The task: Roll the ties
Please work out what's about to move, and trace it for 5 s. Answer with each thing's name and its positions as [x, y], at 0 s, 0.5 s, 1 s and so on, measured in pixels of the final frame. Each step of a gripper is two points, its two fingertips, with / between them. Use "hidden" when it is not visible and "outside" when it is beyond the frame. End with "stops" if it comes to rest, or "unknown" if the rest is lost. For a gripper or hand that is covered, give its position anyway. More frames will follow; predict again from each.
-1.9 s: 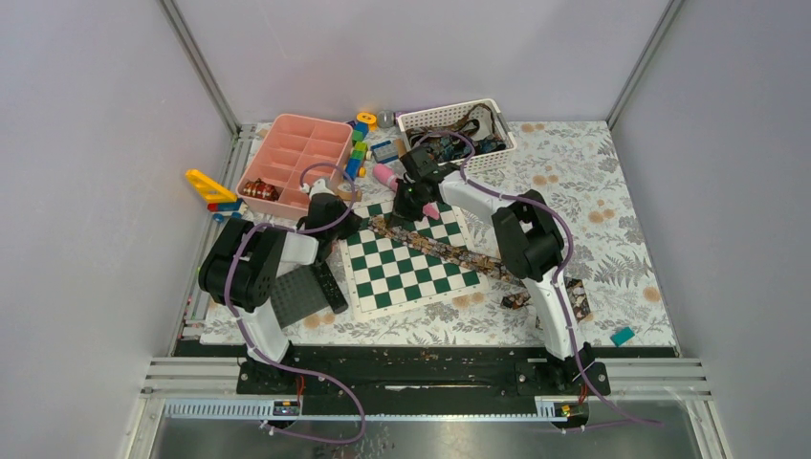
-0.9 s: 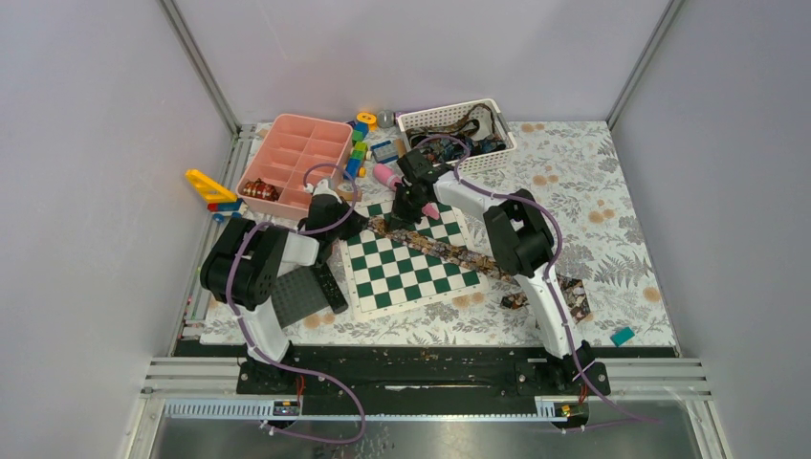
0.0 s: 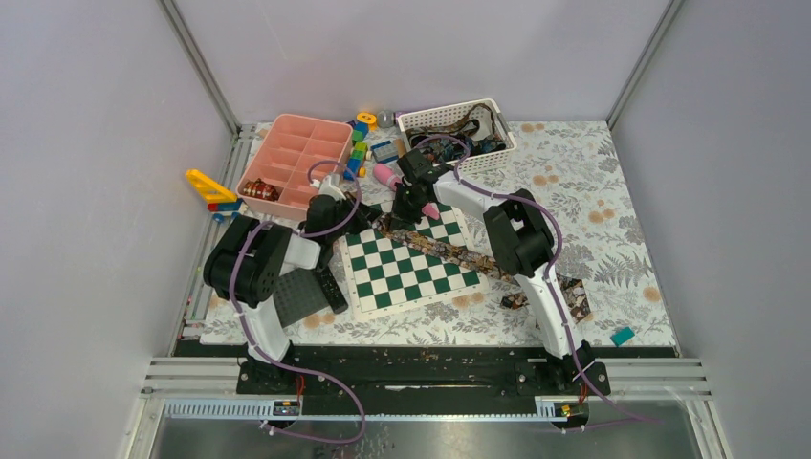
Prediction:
robot's left gripper: [381, 211]/[381, 211] [388, 216]/[389, 216] [378, 211]/[379, 211] [366, 216]/[366, 216] [363, 221]/[363, 221] [371, 219]/[371, 219] [377, 217]/[377, 217] [385, 217]/[385, 217] stops
robot's right gripper: [389, 230]/[389, 230] [389, 230]/[389, 230] [389, 230]/[389, 230] [389, 230]/[389, 230] [389, 230]/[389, 230] [389, 230]/[389, 230] [389, 230]/[389, 230] [389, 230]/[389, 230] [393, 224]/[393, 224] [408, 235]/[408, 235] [409, 239]/[409, 239]

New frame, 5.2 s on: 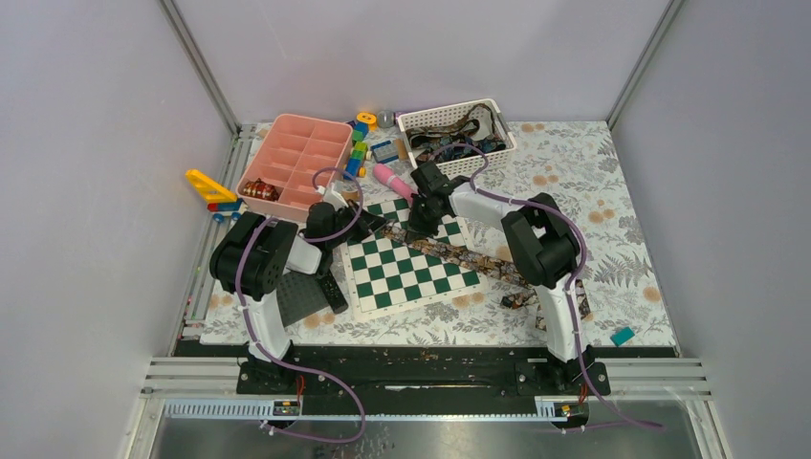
robot's left gripper: [387, 220]/[387, 219] [388, 221]/[388, 221] [391, 222]/[391, 222] [393, 226]/[393, 226] [393, 226]/[393, 226] [392, 226]/[393, 225] [384, 225]/[394, 220] [334, 200]/[364, 189] [313, 208]/[343, 195] [355, 223]/[376, 215] [377, 228]/[390, 221]
robot's right gripper: [407, 239]/[407, 239] [406, 239]/[406, 239] [403, 221]/[403, 221] [399, 224]/[399, 224] [400, 231]/[400, 231] stops

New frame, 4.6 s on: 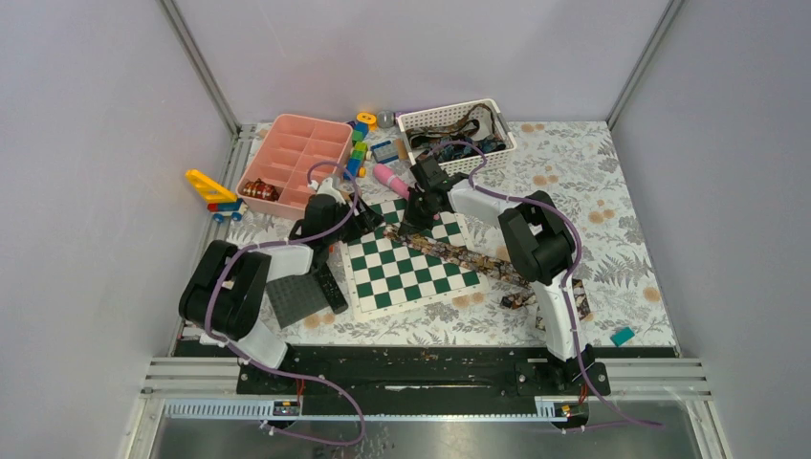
robot's left gripper: [366, 225]/[382, 218] [378, 227]/[390, 221] [382, 231]/[393, 225] [384, 230]/[394, 225] [384, 231]/[394, 226] [384, 231]/[394, 227] [386, 231]/[396, 228] [389, 233]/[395, 231] stops
robot's right gripper: [400, 233]/[400, 233] [400, 233]/[400, 233] [400, 233]/[400, 233] [400, 233]/[400, 233] [402, 234]/[402, 234] [402, 234]/[402, 234] [403, 234]/[403, 234] [403, 235]/[403, 235] [403, 235]/[403, 235] [406, 227]/[408, 228] [432, 228]/[434, 229]

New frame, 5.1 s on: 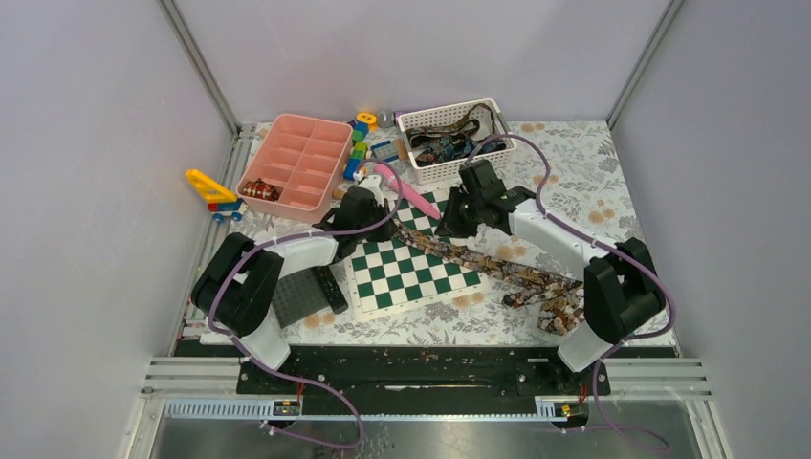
robot's left gripper: [393, 228]/[396, 228] [385, 230]/[388, 231] [383, 231]/[386, 232] [388, 232]/[390, 234] [392, 236]/[394, 238] [397, 239]/[399, 241] [399, 240]/[405, 245] [403, 242]/[410, 248] stops
robot's right gripper: [437, 232]/[439, 233] [449, 232]/[451, 233] [464, 219]/[467, 220] [475, 216]/[478, 217] [476, 216]/[480, 218] [477, 219]/[481, 221] [478, 219]/[483, 220] [478, 219]/[483, 220] [479, 218]/[484, 220] [488, 202]/[493, 204] [492, 201]/[497, 204]

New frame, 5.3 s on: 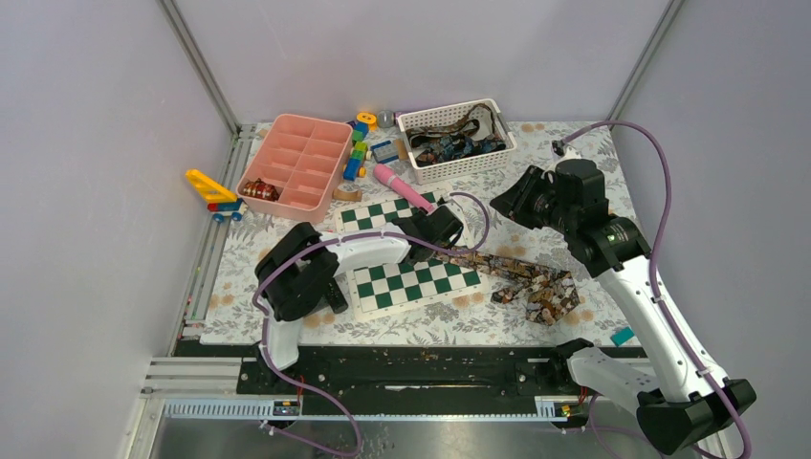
brown floral tie: [512, 274] [510, 273] [501, 270] stops
robot's left gripper: [403, 235]/[413, 244] [403, 234]/[414, 243] [398, 201]/[415, 209] [358, 212]/[375, 209] [373, 213]/[383, 211] [375, 221]/[384, 219] [376, 221]/[385, 219] [376, 225]/[388, 223] [380, 228]/[396, 225] [386, 233]/[402, 228] [393, 235]/[408, 230]
robot's right gripper: [493, 201]/[498, 203] [496, 198]/[502, 201] [523, 150]/[531, 156] [420, 216]/[428, 219] [404, 217]/[408, 218] [403, 226]/[406, 226] [403, 230]/[406, 231] [407, 236]/[410, 237] stops

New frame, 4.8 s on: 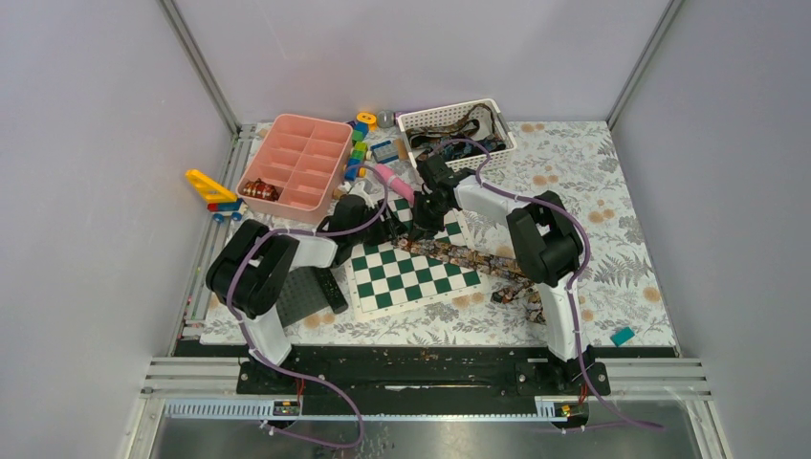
robot's left gripper: [392, 234]/[407, 229] [394, 236]/[406, 232] [397, 239]/[404, 236] [397, 239]/[403, 237] [392, 233]/[399, 232] [385, 227]/[393, 227] [383, 229]/[390, 231] [385, 230]/[390, 233] [391, 232]/[396, 236] [395, 235]/[400, 240] [399, 235]/[406, 241]
robot's right gripper: [410, 239]/[414, 240] [411, 239]/[414, 240] [411, 239]/[414, 240] [412, 235]/[418, 236] [446, 208]/[454, 211] [468, 214]/[476, 217] [481, 211]/[490, 215] [486, 212]/[495, 215] stops

